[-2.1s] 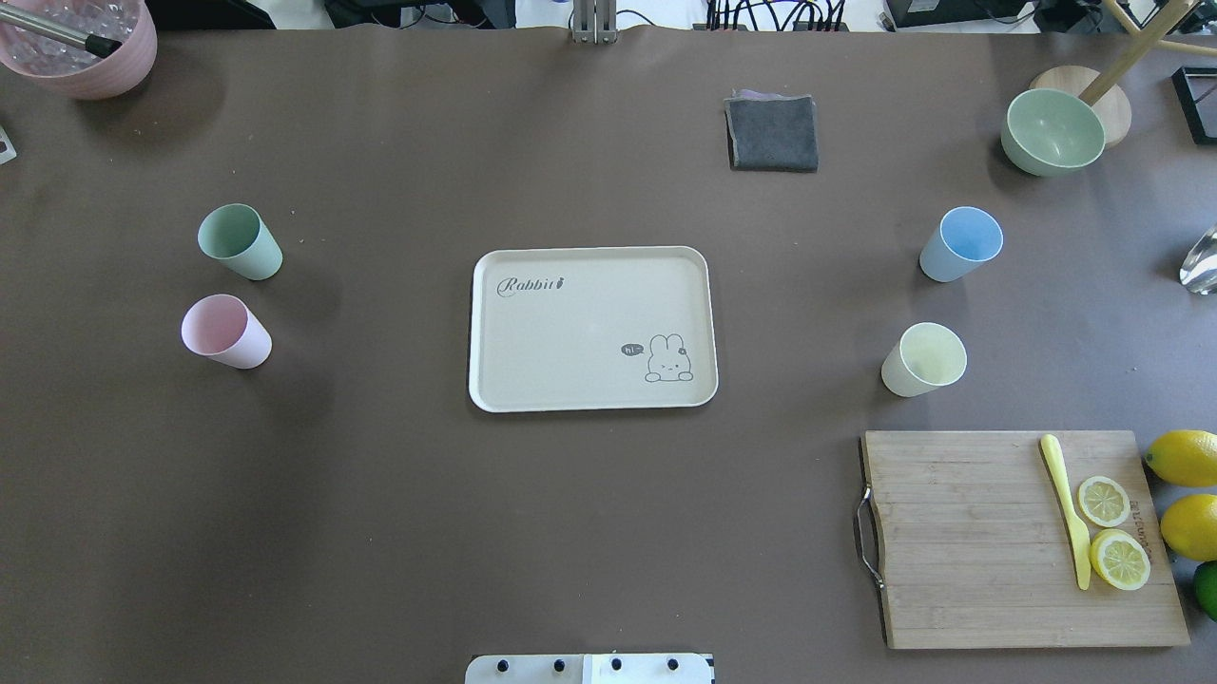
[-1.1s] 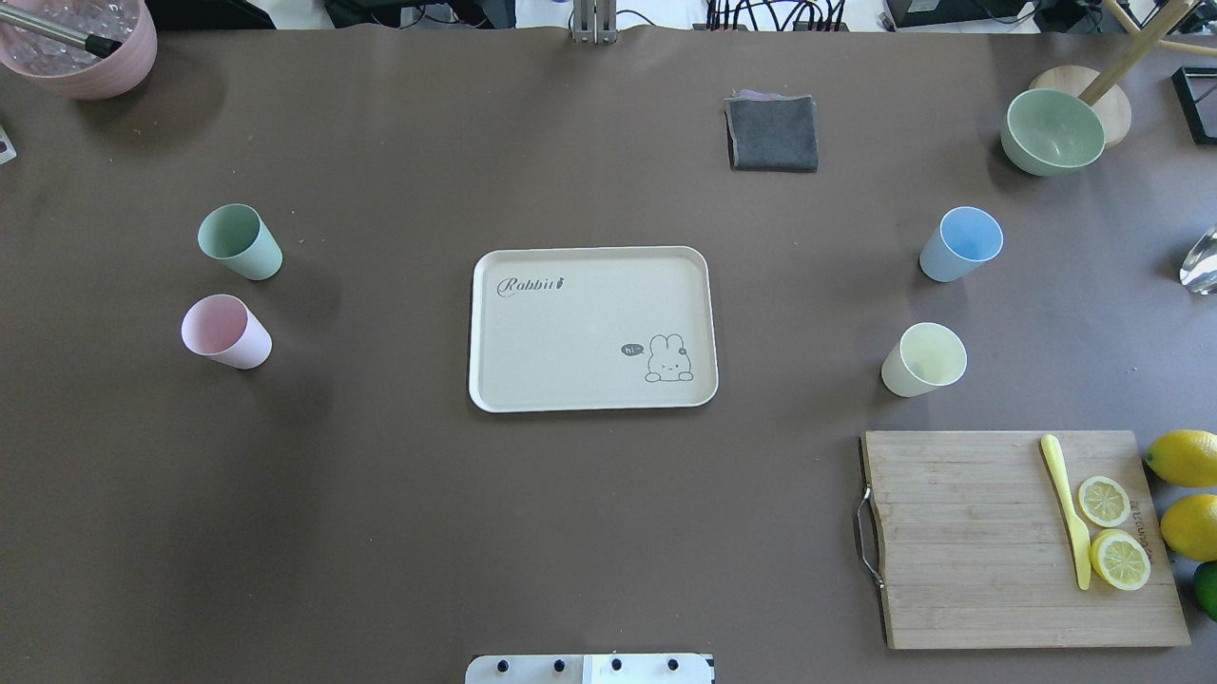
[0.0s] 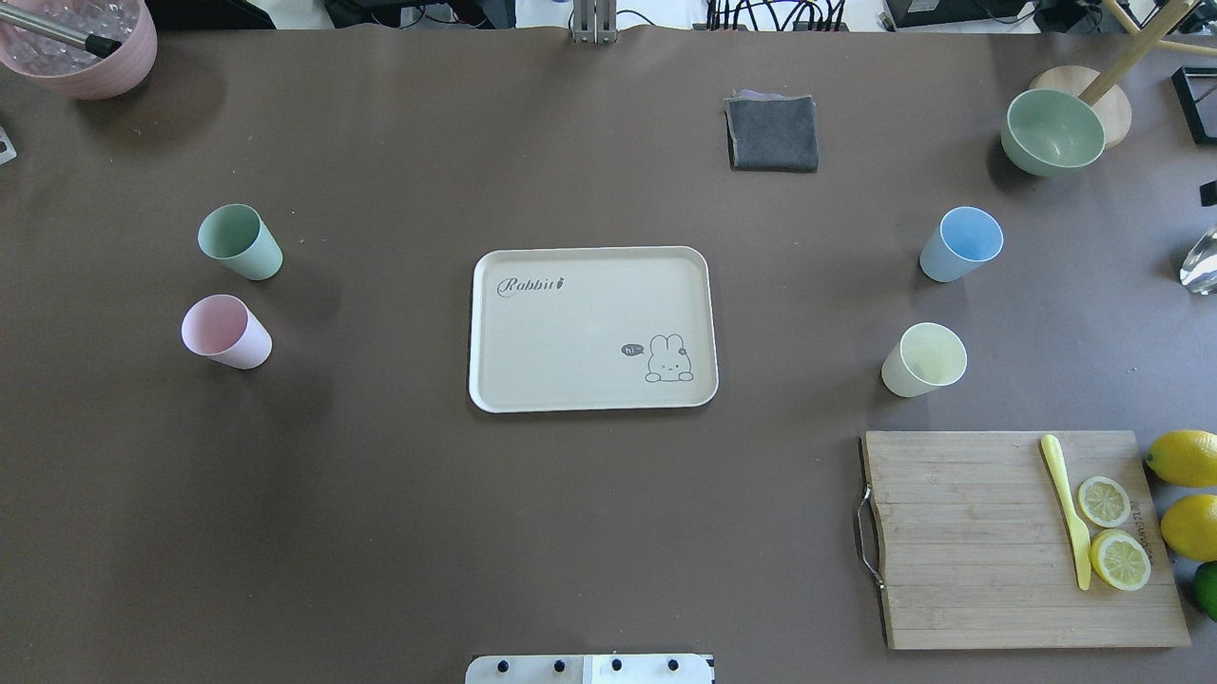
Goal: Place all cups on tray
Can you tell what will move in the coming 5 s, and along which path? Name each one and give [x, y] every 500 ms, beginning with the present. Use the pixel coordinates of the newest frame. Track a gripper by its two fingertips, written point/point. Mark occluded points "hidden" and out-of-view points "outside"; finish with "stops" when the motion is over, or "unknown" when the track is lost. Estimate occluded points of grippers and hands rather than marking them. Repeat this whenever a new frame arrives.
green cup: [240, 241] [240, 241] [240, 241] [240, 241] [247, 228] [288, 202] [406, 231] [485, 250] [510, 260] stops
robot's left gripper: outside [52, 164]/[112, 179] [165, 201]/[223, 212] [194, 226]/[231, 233] [211, 227]/[215, 228] [246, 176]/[248, 176] [376, 212]/[377, 212] [468, 254]/[470, 254] [483, 256]/[486, 255] [458, 238]/[513, 235] [422, 212]/[496, 209]
robot's right gripper: [1204, 198]/outside [1056, 199]/[1133, 206] [1026, 208]/[1102, 218] [1024, 217]/[1100, 228] [1030, 222]/[1106, 232] [1040, 236]/[1094, 241] [1023, 229]/[1091, 233] [1014, 223]/[1083, 227] [1008, 218]/[1075, 223] [1001, 216]/[1066, 222] [984, 229]/[1040, 233]

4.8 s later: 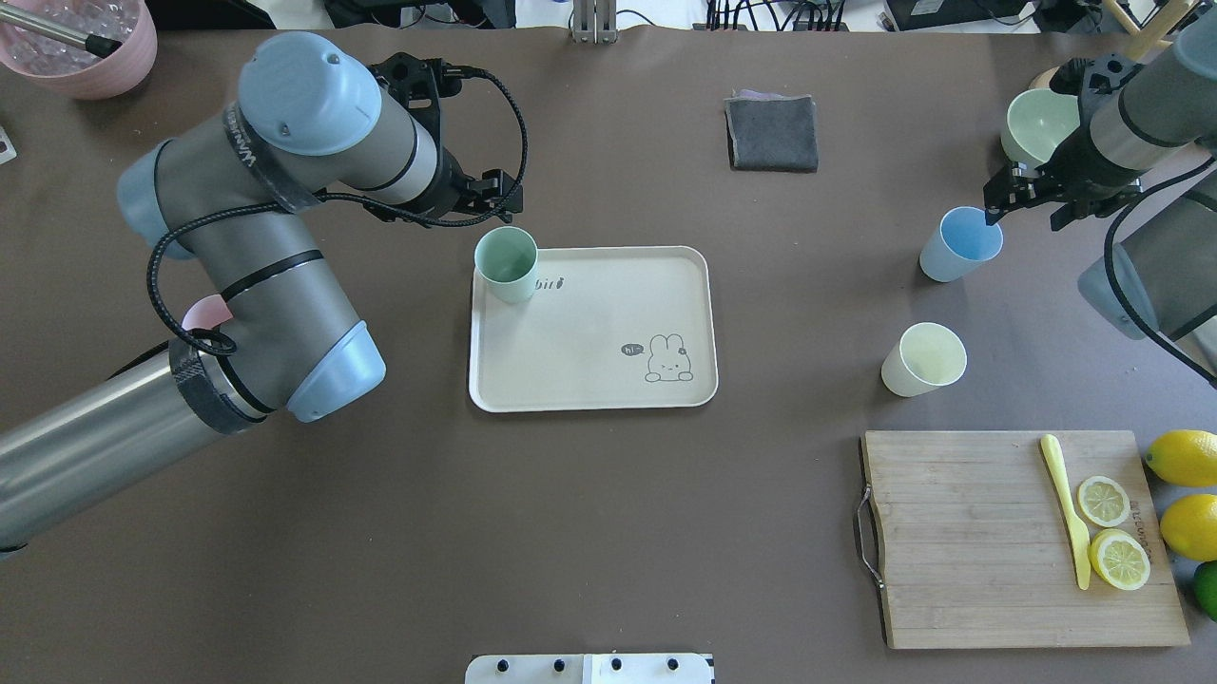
pink cup: [226, 331] [226, 331] [226, 331] [226, 331] [226, 331] [226, 331] [226, 331] [226, 331] [228, 331] [247, 324] [307, 297]
blue cup: [962, 243] [937, 224] [911, 204] [875, 194] [791, 228] [708, 261] [654, 282] stops
robot's left gripper: [433, 218]/[506, 214] [415, 207]/[489, 204] [395, 193]/[469, 190] [301, 204]/[375, 208] [187, 225]/[262, 238] [136, 229]/[212, 244] [127, 236]/[202, 251] [116, 265]/[187, 279] [168, 314]/[227, 326] [215, 325]/[218, 326] [255, 277]/[258, 277]
robot's right gripper: [989, 220]/[1050, 225] [985, 239]/[1022, 242] [975, 235]/[977, 235] [900, 184]/[902, 185] [766, 198]/[768, 199] [692, 279]/[694, 280] [655, 273]/[683, 284] [666, 218]/[737, 246] [775, 209]/[851, 230] [859, 201]/[937, 219] [954, 256]/[1033, 264]

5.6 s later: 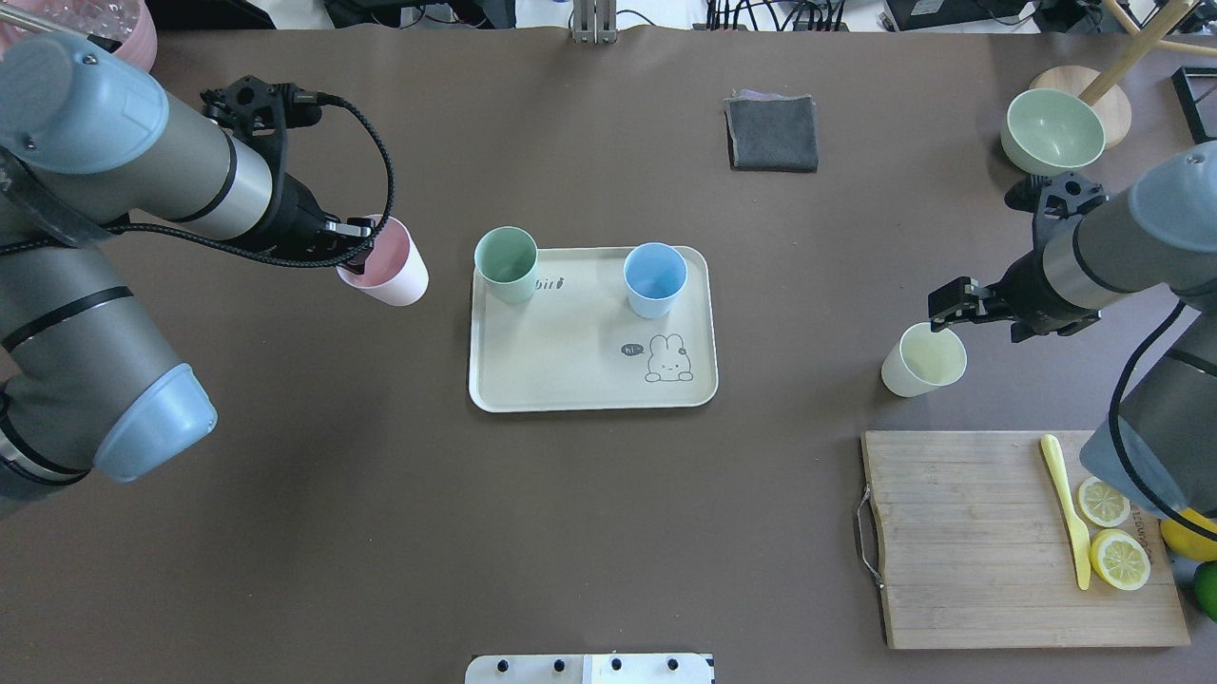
pink cup: [384, 262] [420, 286] [457, 309] [493, 344] [504, 343] stops
pale yellow cup: [924, 359] [906, 357] [887, 354] [811, 320] [728, 332] [695, 339] [678, 341] [676, 337] [686, 347] stops
robot's left gripper: [358, 265]/[361, 265] [400, 283]/[402, 283] [430, 307]/[433, 307] [465, 351]/[468, 351] [479, 348]/[481, 348] [486, 339]/[494, 338] [453, 319]/[521, 314] [447, 311]/[519, 306] [445, 309]/[517, 303] [426, 291]/[500, 282] [298, 240]/[380, 237]
robot's right gripper: [935, 326]/[1009, 335] [917, 360]/[988, 365] [915, 365]/[940, 367] [845, 325]/[848, 326] [757, 337]/[760, 338] [712, 360]/[715, 361] [710, 351]/[712, 351] [701, 339]/[703, 339] [682, 334]/[714, 346] [674, 302]/[746, 327] [787, 255]/[865, 270]

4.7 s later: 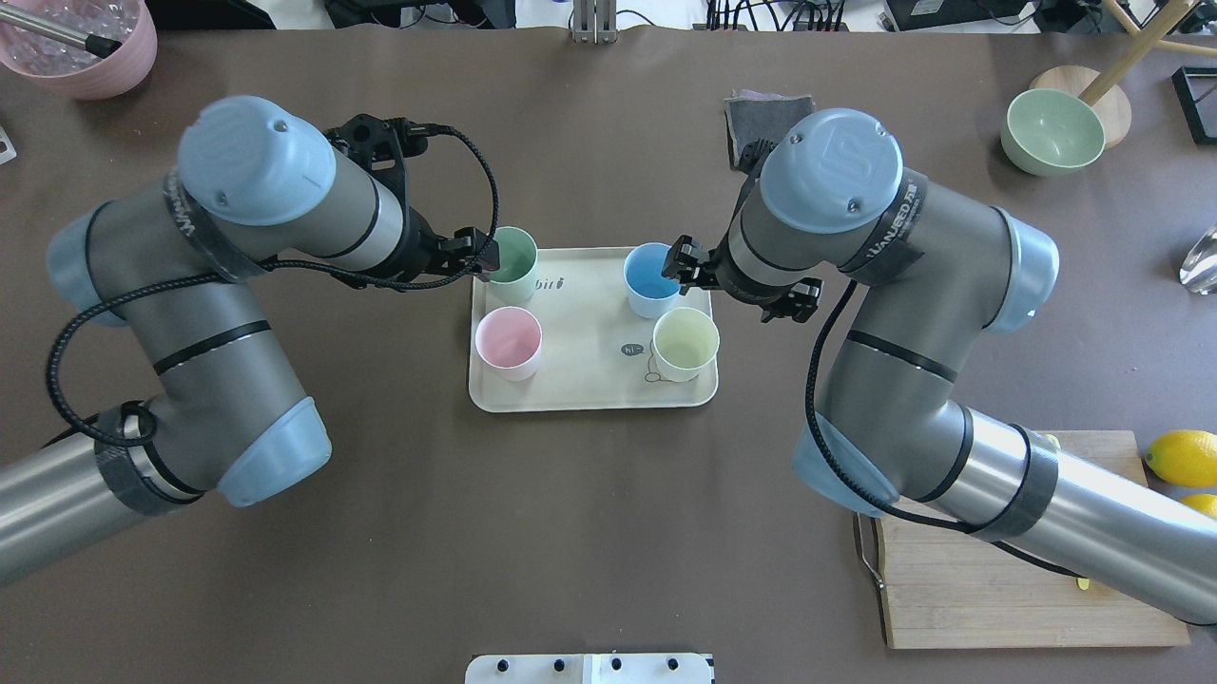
robot's left gripper: [404, 280]/[480, 271] [228, 215]/[312, 214] outside/[16, 188] outside outside outside outside outside outside outside outside
robot's right gripper: [690, 287]/[764, 312] [854, 241]/[934, 249] [1111, 241]/[1194, 232] outside outside stops

